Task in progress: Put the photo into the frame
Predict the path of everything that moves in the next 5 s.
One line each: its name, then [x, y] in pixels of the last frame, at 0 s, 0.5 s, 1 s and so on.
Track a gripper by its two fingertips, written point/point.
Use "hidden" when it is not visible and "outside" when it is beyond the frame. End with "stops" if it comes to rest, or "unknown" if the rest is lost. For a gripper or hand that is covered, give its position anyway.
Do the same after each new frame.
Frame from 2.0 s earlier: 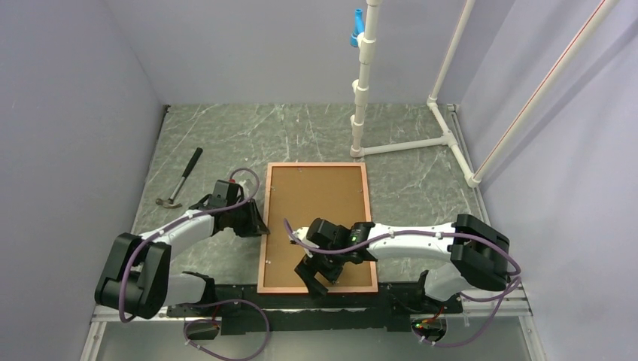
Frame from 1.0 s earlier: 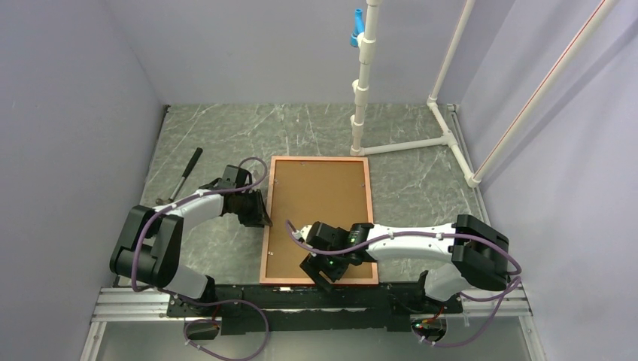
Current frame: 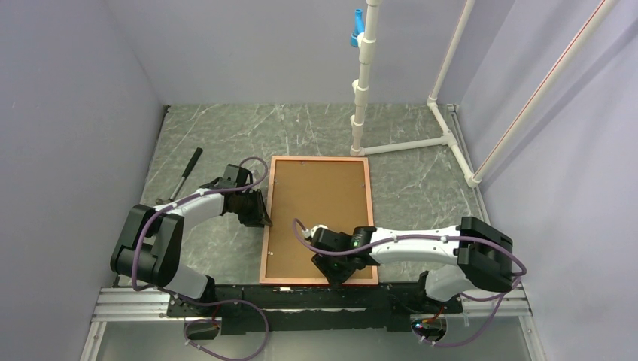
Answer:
red picture frame: [320, 216] [320, 216] [320, 216] [320, 216] [320, 216] [320, 216] [320, 216] [322, 217] [316, 220] [292, 205] [290, 197]
robot's left gripper: [265, 225]/[270, 223] [265, 225]/[270, 223] [265, 225]/[270, 223] [265, 225]/[270, 223] [265, 225]/[270, 223] [256, 224]/[273, 220] [263, 225]/[275, 223] [271, 235]/[280, 233] [264, 250]/[271, 249] [261, 253]/[270, 251] [287, 259]/[300, 254]
robot's right gripper: [331, 284]/[339, 277] [328, 292]/[346, 276] [311, 289]/[331, 271] [312, 293]/[332, 276] [314, 291]/[336, 277] [312, 284]/[336, 270] [352, 229]/[379, 232] [353, 243]/[380, 244] [345, 249]/[372, 243] [325, 207]/[349, 199] [311, 182]/[335, 173]

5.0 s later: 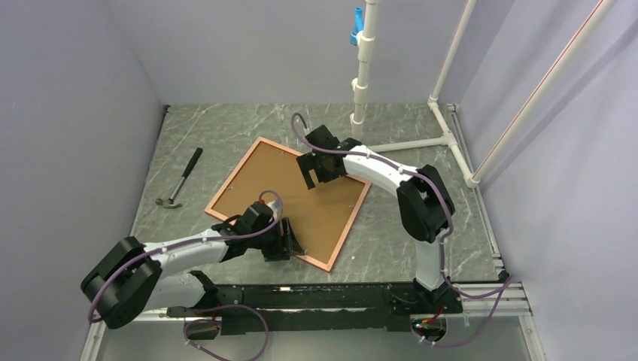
robot's left gripper: [289, 257]/[303, 252] [293, 253]/[311, 248] [295, 243]/[315, 240] [259, 223]/[280, 218] [231, 213]/[259, 211] [230, 206]/[259, 209] [235, 194]/[264, 207] [237, 184]/[262, 208] [265, 194]/[274, 230] [281, 200]/[279, 234] [287, 203]/[282, 226]
robot's right gripper: [311, 186]/[336, 176] [321, 200]/[346, 189] [322, 229]/[342, 214] [309, 257]/[320, 241] [313, 260]/[320, 249] [318, 255]/[319, 253] [316, 259]/[317, 258] [321, 245]/[322, 244] [322, 239]/[323, 238] [320, 233]/[321, 232] [320, 233]/[321, 233]

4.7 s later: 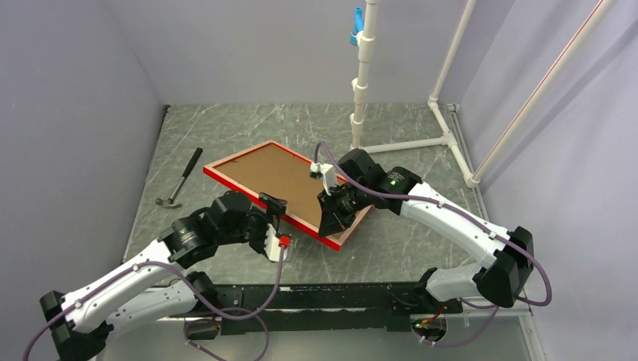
red picture frame: [294, 186] [294, 186] [292, 186] [290, 185] [286, 184] [281, 183] [278, 182] [277, 181] [278, 177] [273, 172] [274, 172]
robot's left gripper: [286, 202]/[281, 233] [287, 205]/[284, 218] [287, 205]/[285, 211] [283, 204]/[282, 211] [281, 204]/[279, 211] [282, 196]/[281, 203] [281, 196]/[280, 203] [280, 188]/[279, 206] [275, 160]/[283, 193] [249, 141]/[277, 175] [259, 154]/[286, 186]
robot's right gripper: [320, 234]/[321, 233] [320, 233]/[321, 232] [321, 231]/[322, 230] [331, 215]/[347, 188] [347, 229]/[360, 194] [343, 237]/[352, 200] [327, 232]/[335, 205] [329, 218]/[332, 208] [329, 211]/[333, 201] [326, 203]/[330, 194] [331, 196]/[334, 188]

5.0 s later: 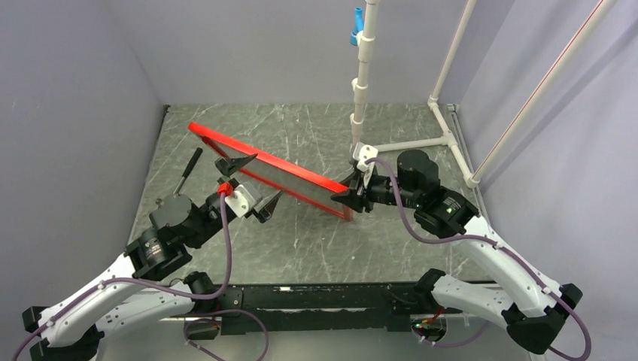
red picture frame: [274, 173] [263, 187] [267, 197] [273, 204] [281, 206] [283, 206] [283, 206] [282, 207] [280, 212] [285, 221] [290, 220]
robot's left gripper: [260, 155]/[286, 186] [262, 160]/[291, 185] [263, 142]/[295, 166] [287, 139]/[316, 160] [281, 155]/[309, 167] [279, 161]/[307, 172] [274, 187]/[300, 193] [269, 198]/[294, 201] [258, 198]/[284, 202] [244, 195]/[271, 197] [215, 216]/[242, 206]
robot's right gripper: [331, 196]/[334, 188] [328, 180]/[329, 173] [330, 171]/[331, 168] [343, 193]/[346, 193] [347, 190]/[356, 190] [362, 173]/[387, 176] [363, 188]/[388, 197] [328, 220]/[350, 224] [340, 218]/[344, 218] [358, 206]/[362, 206] [350, 193]/[354, 191]

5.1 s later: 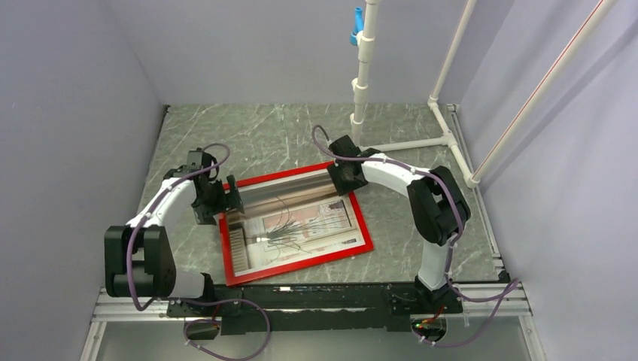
red picture frame: [292, 219] [292, 219] [290, 216] [288, 214] [286, 213] [285, 214] [285, 214] [279, 215] [279, 209] [289, 199] [290, 198]
robot's left gripper: [217, 223]/[243, 211] [223, 235]/[245, 223] [224, 241]/[243, 230] [237, 257]/[256, 246] [234, 255]/[260, 240] [225, 216]/[254, 205] [232, 206]/[260, 197] [225, 207]/[252, 196] [214, 206]/[241, 195] [216, 214]/[242, 203] [230, 225]/[253, 213]
robot's right gripper: [341, 193]/[355, 188] [334, 200]/[357, 199] [314, 175]/[336, 172] [303, 167]/[327, 162] [301, 171]/[325, 164] [312, 166]/[340, 162] [317, 237]/[342, 236] [319, 236]/[327, 237] [322, 220]/[329, 220] [333, 197]/[352, 193] [326, 212]/[349, 210]

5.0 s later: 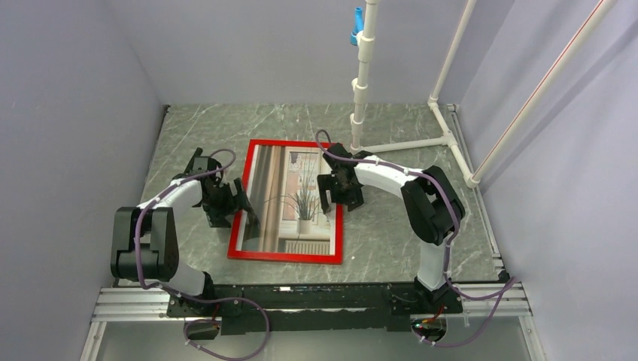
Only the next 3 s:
robot's left gripper: [231, 225]/[254, 213] [247, 223]/[270, 214] [241, 218]/[266, 210] [237, 176]/[260, 174] [220, 171]/[247, 176] [197, 186]/[228, 185] [191, 189]/[220, 187]
robot's right gripper: [325, 211]/[348, 210] [329, 210]/[352, 209] [329, 206]/[356, 206] [342, 174]/[367, 180] [366, 170]/[390, 174] [401, 189]/[430, 194] [411, 182]/[439, 189]

